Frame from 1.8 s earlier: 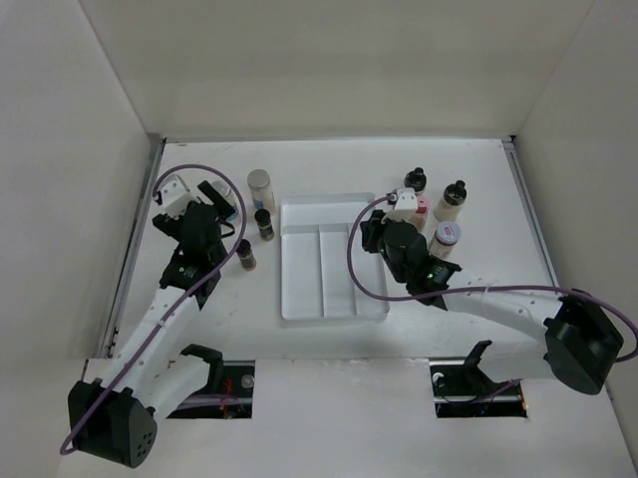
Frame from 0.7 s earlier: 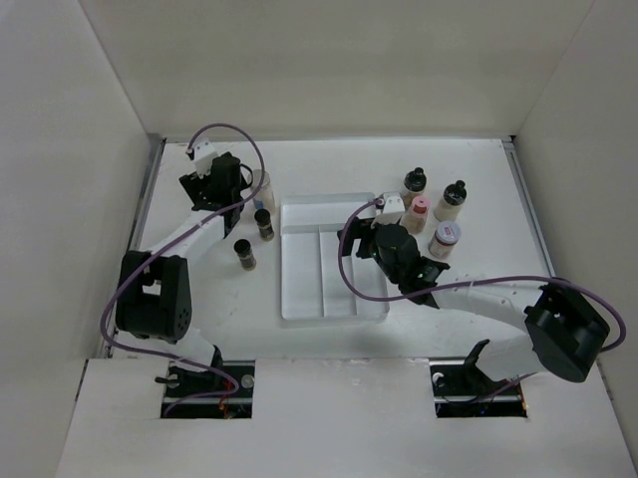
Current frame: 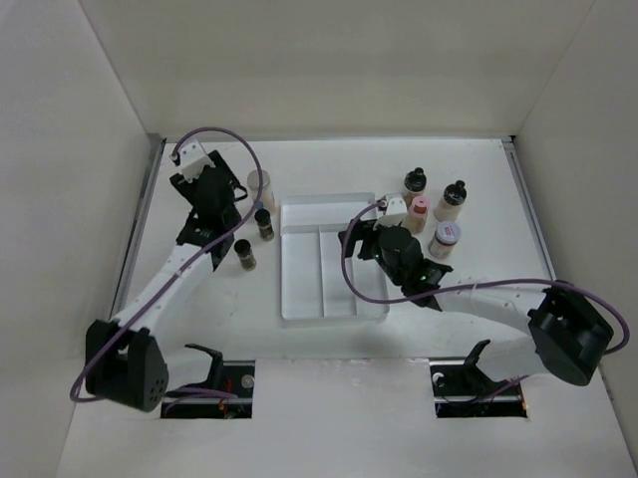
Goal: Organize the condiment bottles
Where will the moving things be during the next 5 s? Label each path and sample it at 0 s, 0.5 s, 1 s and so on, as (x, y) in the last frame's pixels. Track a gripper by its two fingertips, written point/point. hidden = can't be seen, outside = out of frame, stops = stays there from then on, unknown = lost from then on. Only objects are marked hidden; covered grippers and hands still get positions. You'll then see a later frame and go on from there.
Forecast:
blue-label shaker with shiny cap: hidden (302, 188) (305, 201) hidden (306, 203) stops
pink-capped bottle: (417, 214) (417, 214) (417, 214) (417, 214) (417, 214) (417, 214) (417, 214) (364, 183) (334, 206) stops
robot's left gripper: (196, 179)/(216, 167) (275, 151)/(299, 146) (290, 172)/(311, 170) (288, 184)/(317, 181) (285, 174)/(323, 169) (258, 215)/(285, 211) (239, 222)/(269, 215) (214, 232)/(247, 217) (212, 234)/(245, 218) (213, 234)/(246, 218) (225, 233)/(259, 221)
robot's right gripper: (340, 232)/(368, 228) (373, 220)/(378, 220) (372, 219)/(385, 220) (368, 217)/(394, 220) (404, 196)/(433, 206) (410, 206)/(436, 214) (415, 202)/(432, 206) (360, 168)/(378, 169) (329, 193)/(346, 192) (331, 202)/(356, 201) (431, 203)/(463, 218)

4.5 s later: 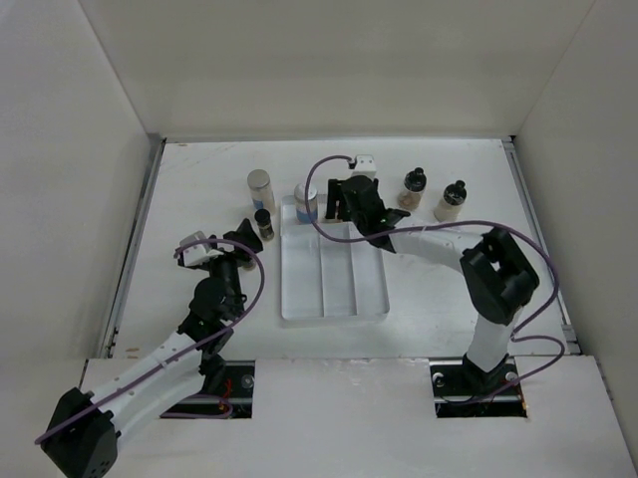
short jar with pale labelled lid: hidden (445, 239) hidden hidden hidden hidden (362, 206) stops
robot's left gripper: (213, 234)/(246, 218) (225, 233)/(259, 221) (227, 232)/(261, 221) (227, 232)/(261, 222) (227, 232)/(261, 222) (225, 232)/(259, 221) (223, 234)/(257, 221) (225, 220)/(249, 211) (222, 238)/(253, 229) (232, 241)/(255, 235) (240, 240)/(254, 237)
robot's right gripper: (331, 202)/(356, 201) (431, 203)/(463, 218) (432, 227)/(459, 240) (433, 233)/(455, 243) (393, 206)/(418, 210) (354, 192)/(376, 193) (347, 203)/(374, 205) (374, 192)/(384, 194) (364, 235)/(385, 236) (358, 237)/(384, 237) (364, 233)/(390, 234)

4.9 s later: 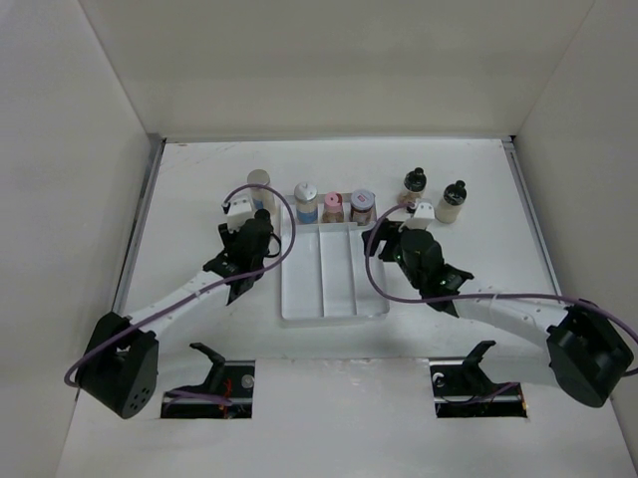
small dark spice bottle: (264, 224) (264, 224) (264, 224) (264, 224) (264, 224) hidden hidden hidden hidden hidden (340, 265)
robot's left gripper: (239, 241)/(253, 237) (303, 201)/(319, 200) (331, 213)/(346, 214) (327, 216)/(348, 217) (285, 204)/(314, 201) (248, 219)/(275, 213) (259, 220)/(274, 217) (320, 245)/(335, 248) (334, 259)/(350, 264) (305, 234)/(337, 236) (250, 183)/(280, 174)
robot's right gripper: (363, 233)/(389, 234) (381, 229)/(407, 234) (388, 226)/(413, 233) (387, 227)/(414, 234) (387, 228)/(414, 235) (381, 232)/(408, 238) (378, 234)/(406, 239) (380, 231)/(408, 237) stops

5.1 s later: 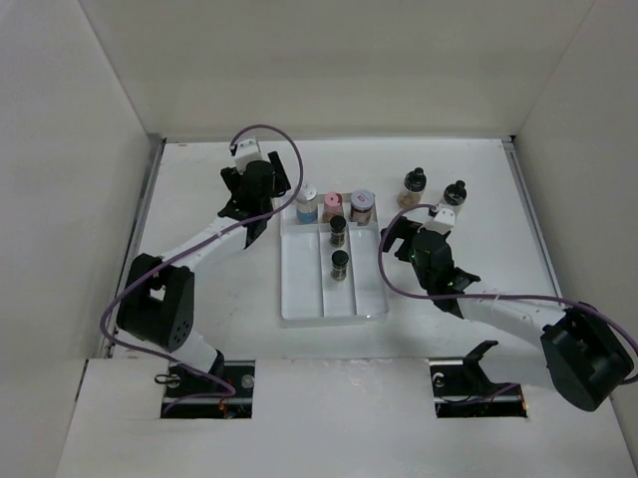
black-capped bottle of brown spice: (413, 188) (413, 188) (413, 188) (413, 188) (413, 188) (413, 188) (413, 188) (403, 201) hidden hidden (367, 237)
robot's left gripper: (247, 183)/(277, 174) (251, 182)/(271, 177) (267, 200)/(290, 198) (289, 218)/(311, 219) (277, 218)/(315, 217) (248, 224)/(285, 216) (247, 225)/(283, 216) stops
robot's right gripper: (383, 230)/(412, 237) (382, 231)/(411, 238) (382, 230)/(411, 237) (393, 227)/(405, 230) (392, 198)/(421, 208) (408, 170)/(438, 181) (406, 181)/(430, 187) (406, 192)/(428, 198) (374, 219)/(398, 220) (359, 232)/(382, 231) (375, 207)/(407, 212)

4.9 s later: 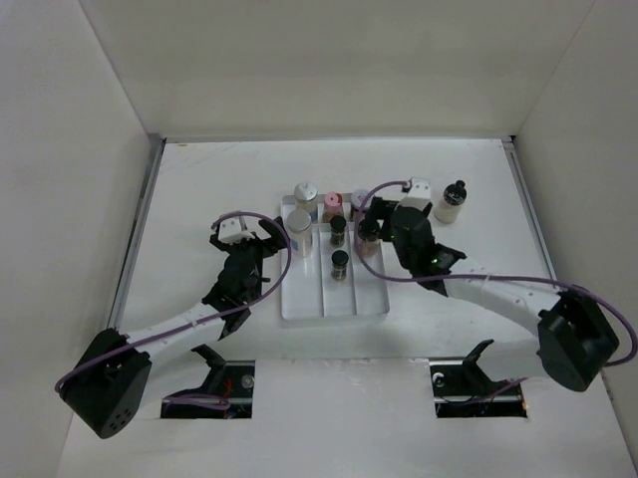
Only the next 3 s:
black-capped bottle of white powder: (451, 202) (451, 202) (451, 202) (430, 217) (411, 250) (380, 271) (371, 274)
robot's left gripper: (245, 226)/(279, 216) (246, 226)/(281, 217) (246, 226)/(281, 217) (247, 226)/(281, 217) (246, 229)/(279, 218) (232, 233)/(262, 216) (229, 235)/(260, 216)
robot's right gripper: (368, 212)/(400, 215) (442, 193)/(472, 208) (441, 187)/(467, 200) (434, 197)/(454, 205) (402, 233)/(426, 236) (367, 260)/(391, 257) (355, 265)/(388, 259)

